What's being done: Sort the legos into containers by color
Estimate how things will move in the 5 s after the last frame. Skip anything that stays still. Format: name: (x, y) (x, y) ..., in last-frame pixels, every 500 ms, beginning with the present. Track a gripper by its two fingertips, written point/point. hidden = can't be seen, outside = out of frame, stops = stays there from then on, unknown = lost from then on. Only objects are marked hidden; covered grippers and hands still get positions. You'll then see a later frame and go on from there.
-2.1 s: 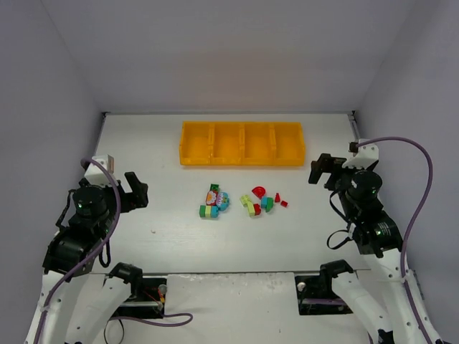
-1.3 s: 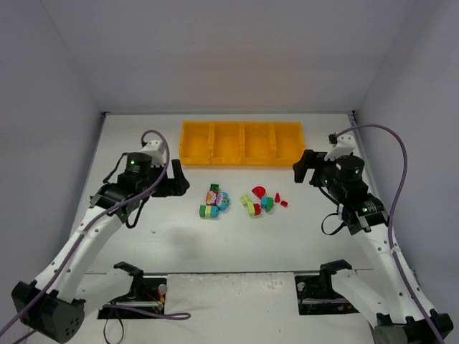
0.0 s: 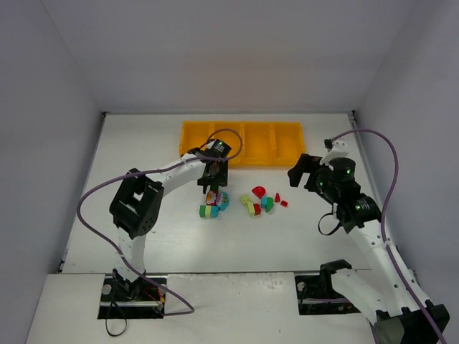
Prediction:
dark green square brick: (214, 188) (214, 188) hidden hidden hidden (198, 139) stops
robot's left gripper: (212, 185)/(222, 185) (213, 188)/(220, 188) (210, 175)/(215, 175) (186, 130)/(191, 130) (195, 130)/(199, 131) (191, 129)/(203, 131) (184, 141)/(198, 142) (175, 196)/(191, 195) (164, 203)/(179, 198) stops
robot's right gripper: (288, 173)/(310, 175) (289, 175)/(311, 177) (289, 174)/(311, 177) (291, 173)/(313, 176) (292, 174)/(315, 176) (291, 174)/(314, 176) (285, 178)/(304, 179) (246, 199)/(260, 195) (216, 212)/(226, 203) (207, 217)/(215, 207) (204, 215)/(212, 204)

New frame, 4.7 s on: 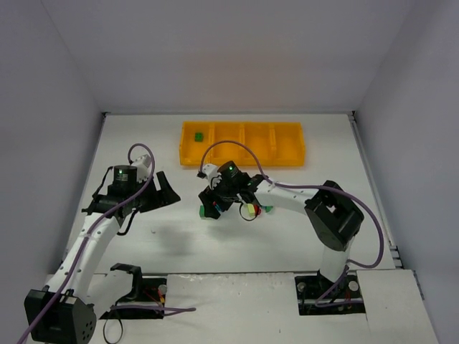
dark green square brick: (202, 211) (202, 211) (202, 211) hidden hidden (200, 211) (203, 205) (207, 194) (210, 189) (212, 190) (213, 191)
lime square brick: hidden hidden (207, 212) hidden hidden hidden hidden (211, 197) (214, 193) (216, 195) (218, 195)
robot's left gripper: (164, 203)/(179, 198) (164, 203)/(179, 198) (164, 203)/(179, 199) (164, 204)/(179, 199) (165, 204)/(179, 199) (165, 203)/(179, 199) (169, 203)/(183, 199) (193, 191)/(204, 186) (205, 189)/(215, 186) (212, 189)/(218, 187) (215, 185)/(221, 184)
robot's right gripper: (205, 215)/(214, 205) (203, 218)/(210, 207) (210, 226)/(217, 217) (208, 220)/(215, 212) (205, 223)/(211, 215) (204, 220)/(210, 213) (207, 217)/(210, 213) (210, 197)/(214, 191) (213, 197)/(217, 191) (216, 198)/(220, 192) (217, 198)/(221, 193)

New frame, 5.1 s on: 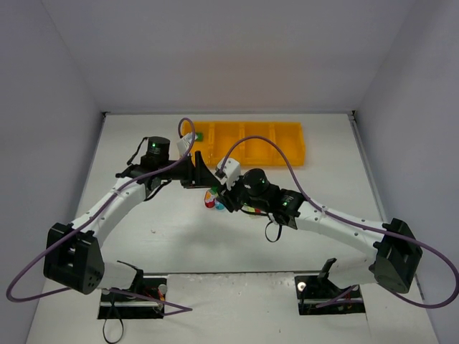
dark green square brick: (214, 191) (214, 191) (210, 178) (204, 154) (192, 141) (196, 144) hidden hidden hidden hidden hidden
lime square brick: (218, 195) (218, 195) (223, 196) (231, 195) (240, 189) (244, 187) (244, 186) (243, 184) (241, 182) stops
robot's left gripper: (216, 185)/(221, 184) (218, 188)/(220, 187) (216, 186)/(219, 185) (205, 152)/(209, 151) (192, 139)/(196, 138) (193, 137)/(201, 136) (194, 135)/(205, 135) (224, 162)/(232, 162) (237, 176)/(245, 177) (240, 180)/(245, 180) (243, 182)/(245, 182)
robot's right gripper: (217, 198)/(221, 193) (217, 199)/(221, 193) (219, 200)/(223, 195) (230, 198)/(235, 193) (239, 191)/(244, 187) (243, 190)/(247, 186) (243, 190)/(248, 186) (242, 188)/(246, 183) (239, 187)/(243, 181) stops

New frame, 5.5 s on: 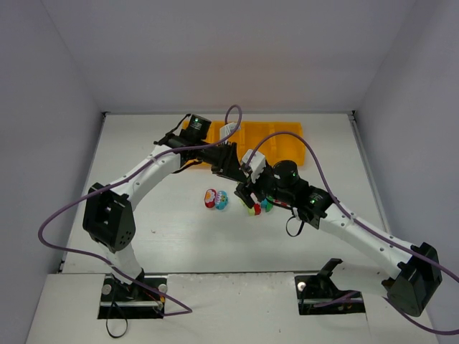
lime square brick: (240, 181) (239, 181) (237, 181) (237, 181) (237, 181) (236, 180) (235, 180) (232, 172) (229, 157) (225, 138) hidden
turquoise square brick: hidden hidden (244, 181) (244, 181) (244, 181) (243, 181) (243, 181) (249, 180) (255, 178) (261, 175) (265, 171)
robot's left gripper: (244, 181)/(246, 181) (240, 180)/(243, 180) (239, 178)/(241, 178) (239, 178)/(241, 178) (239, 178)/(241, 179) (239, 178)/(241, 178) (236, 177)/(239, 177) (232, 171)/(234, 171) (230, 158)/(233, 158) (224, 138)/(229, 138) (223, 133)/(228, 133)
robot's right gripper: (234, 192)/(245, 176) (237, 189)/(245, 177) (238, 190)/(245, 179) (238, 189)/(245, 180) (239, 189)/(245, 179) (239, 187)/(243, 182) (240, 188)/(244, 182) (246, 188)/(250, 182) (253, 182)/(258, 178) (259, 177)/(265, 174) (262, 174)/(268, 172)

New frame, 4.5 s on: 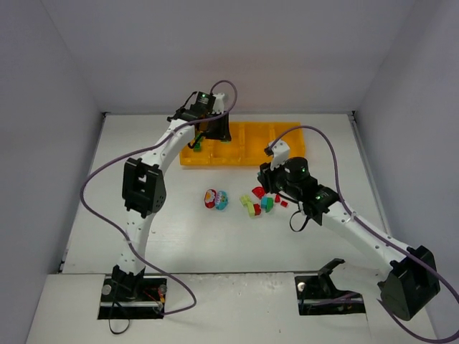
turquoise square brick: (261, 176) (265, 171) (265, 170) (265, 161) (262, 149) hidden hidden hidden hidden (263, 149) (263, 149)
robot's left gripper: (225, 138)/(229, 138) (223, 133)/(228, 134) (220, 131)/(230, 131) (202, 125)/(219, 127) (172, 176)/(191, 177) (167, 183)/(186, 183) (168, 183)/(186, 183) (169, 183)/(188, 183) (168, 186)/(187, 187) (165, 189)/(183, 190) (165, 188)/(183, 190)
robot's right gripper: (259, 177)/(264, 174) (262, 174)/(268, 172) (263, 173)/(269, 171) (262, 163)/(268, 161) (260, 149)/(266, 147) (251, 144)/(256, 142) (247, 141)/(257, 138) (247, 143)/(260, 138) (226, 187)/(239, 169) (216, 204)/(225, 185) (214, 211)/(222, 192)

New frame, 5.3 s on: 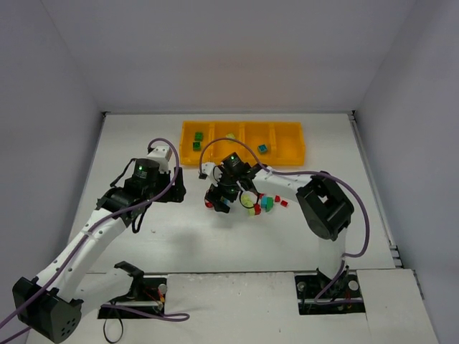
red oval printed brick: (210, 199) (210, 193) (211, 186) (214, 177) (216, 178) (217, 177) (218, 176) (207, 170) (197, 169) (188, 171) (184, 176)
turquoise oval printed brick: (222, 200) (222, 195) (222, 189) (224, 181) (226, 182) (227, 182) (228, 181) hidden hidden hidden (255, 143)
robot's left gripper: (165, 188)/(183, 190) (164, 188)/(183, 190) (171, 187)/(190, 188) (194, 168)/(210, 169) (203, 173)/(217, 173) (211, 175)/(221, 174) (218, 175)/(221, 174) (211, 171)/(213, 170) (203, 168)/(206, 167) (187, 171)/(191, 170) (183, 174)/(188, 174)
robot's right gripper: (215, 210)/(222, 193) (217, 209)/(221, 197) (218, 201)/(223, 188) (221, 194)/(227, 179) (222, 192)/(228, 177) (222, 191)/(228, 176) (223, 191)/(229, 176) (227, 190)/(234, 175) (247, 169)/(257, 159) (243, 140)/(255, 136) (247, 141)/(263, 138)

